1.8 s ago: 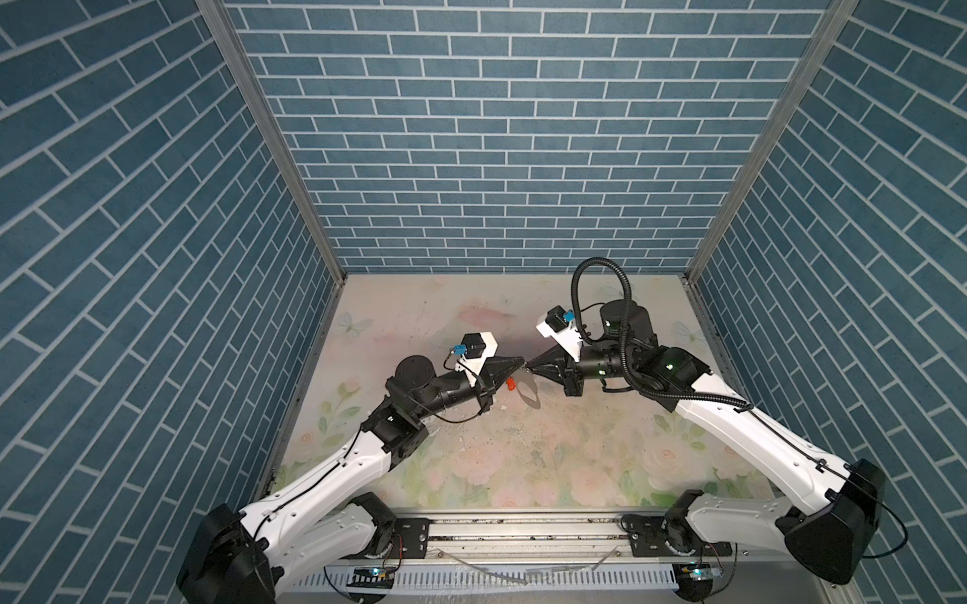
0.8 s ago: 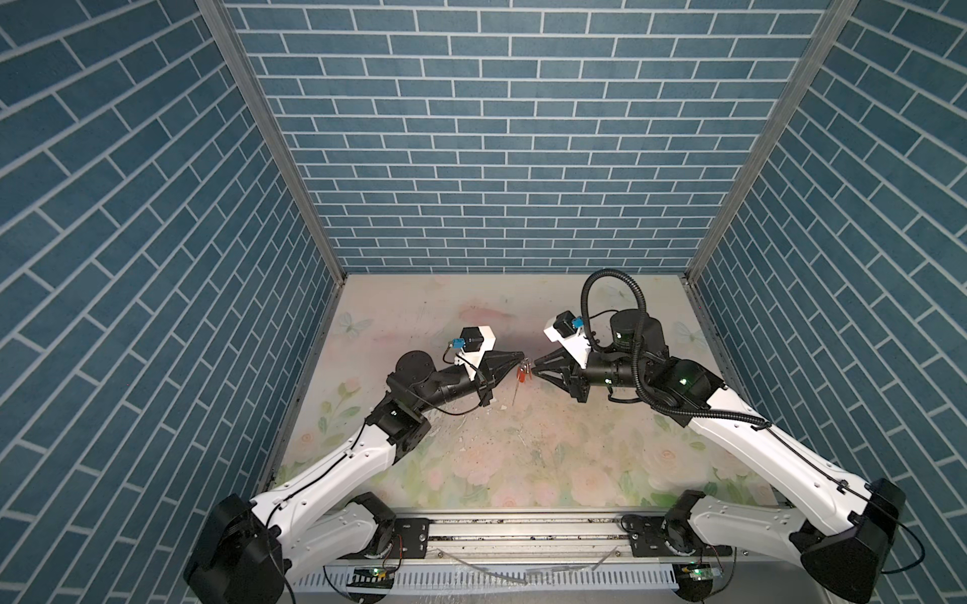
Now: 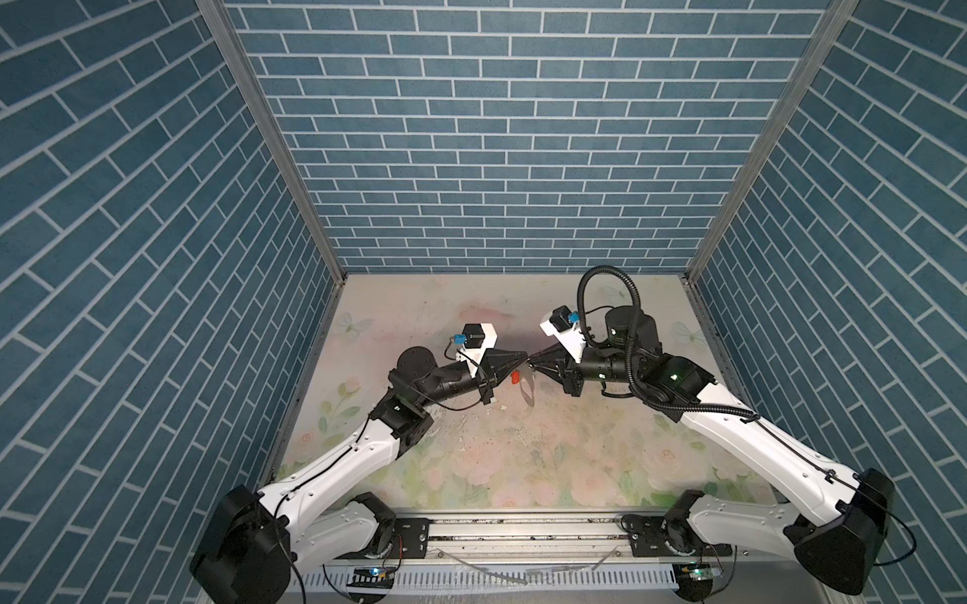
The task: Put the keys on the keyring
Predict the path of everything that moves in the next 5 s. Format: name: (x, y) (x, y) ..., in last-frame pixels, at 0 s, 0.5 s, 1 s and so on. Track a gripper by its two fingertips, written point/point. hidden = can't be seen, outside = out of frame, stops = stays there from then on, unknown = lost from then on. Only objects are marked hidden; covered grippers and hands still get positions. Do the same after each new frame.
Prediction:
grey metal keyring plate: (527, 384) (524, 381) (515, 379) (514, 365) (518, 368) (515, 355) (504, 347) (496, 341) stops
key with red tag: (515, 376) (503, 376) (511, 371) (511, 364) (508, 364) (497, 359) hidden hidden hidden hidden hidden
key with red-and-white tag: hidden hidden hidden (524, 358) (530, 365) (508, 352) (501, 347) (490, 343) stops
robot's left gripper: (527, 356)/(527, 356) (525, 352)/(525, 352) (522, 347)/(522, 347) (521, 340)/(521, 340) (518, 338)/(518, 338) (507, 328)/(507, 329) (494, 321)/(494, 321) (482, 317)/(482, 317) stops
robot's right gripper: (528, 364)/(529, 361) (526, 360)/(526, 360) (520, 360)/(521, 357) (510, 377)/(510, 374) (532, 377)/(535, 369) (539, 380)/(544, 371) (540, 378)/(546, 370) (532, 370)/(539, 361) (513, 378)/(519, 367) (501, 366)/(507, 353) (497, 361)/(503, 349)

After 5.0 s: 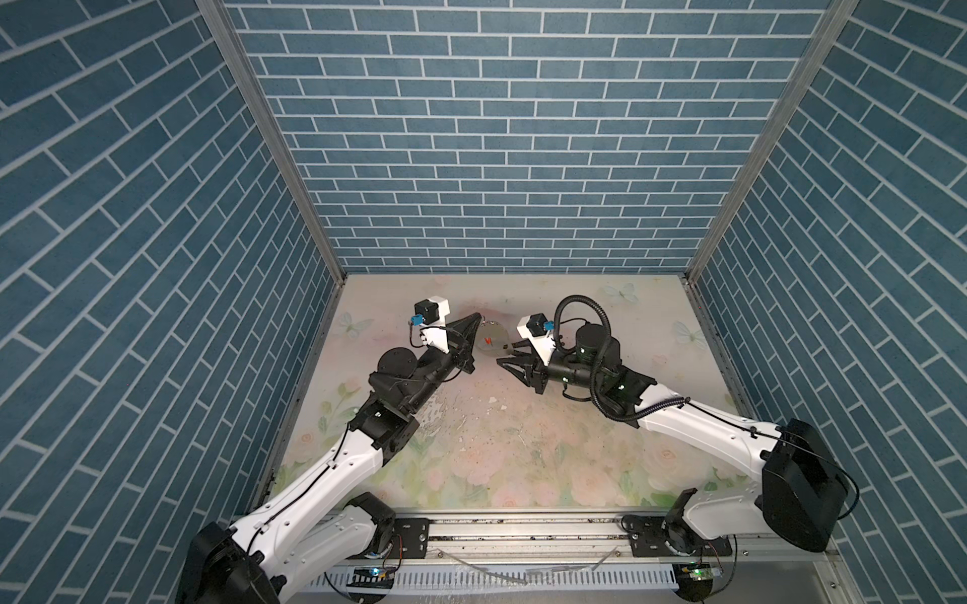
grey metal keyring plate: (493, 338) (492, 337) (493, 342) (507, 371) (534, 400) (523, 376) (521, 364) (525, 354) (529, 343) stops
key with red tag: hidden hidden hidden (493, 406) (527, 439) (505, 407) hidden hidden hidden hidden hidden
key with red-and-white tag: (489, 343) (488, 342) (490, 346) (503, 364) hidden (509, 368) hidden hidden hidden hidden hidden
robot's left gripper: (479, 315)/(479, 315) (478, 315)/(478, 315) (477, 315)/(477, 315) (444, 323)/(461, 325) (461, 343)/(476, 348) (479, 372)/(494, 381) (508, 369)/(524, 382) (515, 365)/(529, 378) (517, 357)/(528, 367) (522, 352)/(531, 360) (522, 345)/(532, 353)
robot's right gripper: (497, 361)/(503, 349) (497, 349)/(499, 345) (497, 349)/(497, 349) (518, 381)/(518, 381) (546, 402)/(546, 402) (534, 378)/(534, 378) (529, 359)/(529, 359) (529, 348)/(529, 348) (533, 348)/(533, 348) stops

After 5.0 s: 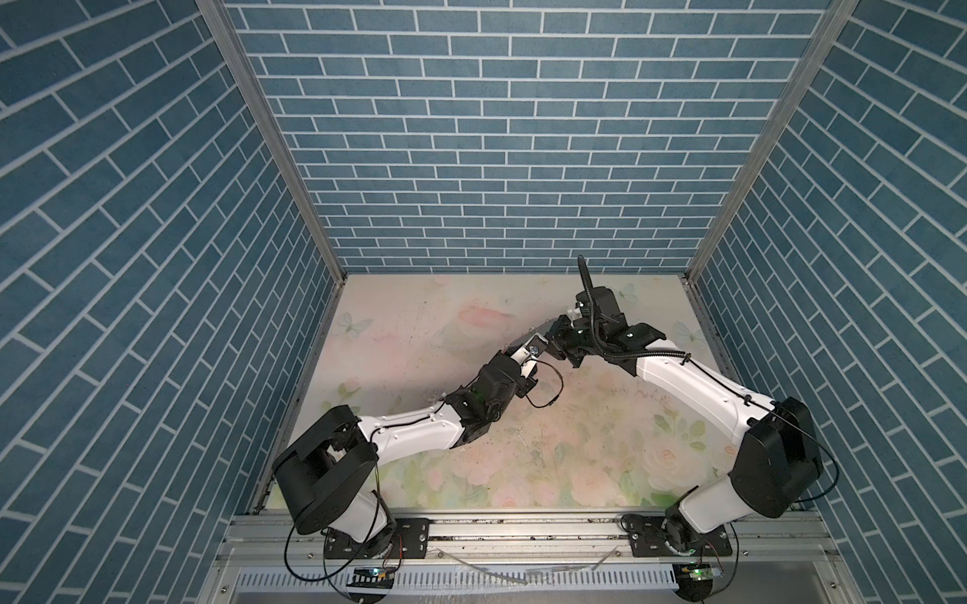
grey metal keyring plate: (529, 343) (527, 347) (529, 354) hidden hidden hidden hidden (531, 361) (508, 352) stops
key with red tag: hidden hidden hidden hidden (503, 383) (520, 391) (544, 394) (540, 393) (520, 378) stops
key with red-and-white tag: hidden hidden hidden hidden hidden hidden hidden (551, 369) (533, 359) stops
robot's left gripper: (522, 345)/(532, 353) (524, 352)/(525, 353) (523, 355)/(523, 356) (519, 348)/(520, 348) (527, 352)/(528, 352) (548, 365)/(548, 365) (566, 363)/(567, 363) (533, 356)/(533, 356) (507, 347)/(507, 347) (477, 347)/(488, 348) (450, 335)/(481, 338)
robot's right gripper: (536, 343)/(536, 343) (532, 346)/(532, 346) (531, 347)/(533, 349) (560, 328)/(565, 333) (605, 331)/(616, 337) (618, 344)/(630, 350) (622, 347)/(633, 353) stops

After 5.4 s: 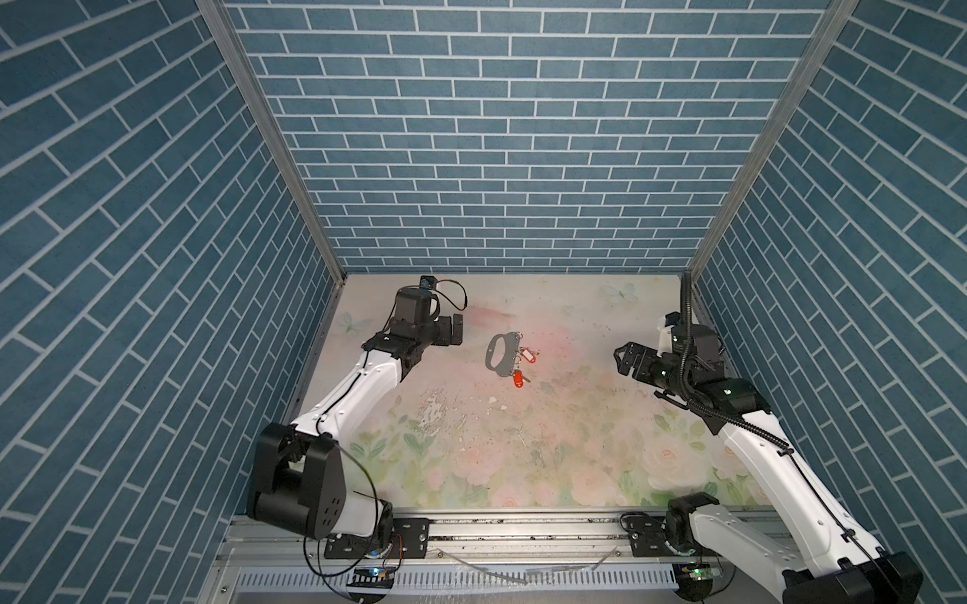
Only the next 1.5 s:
robot's left gripper: (424, 318)/(460, 321) (388, 333)/(428, 335) (374, 352)/(413, 351) (380, 354)/(416, 355)
robot's right gripper: (618, 352)/(651, 364) (654, 342)/(696, 355) (666, 350)/(706, 361) (653, 355)/(689, 363)

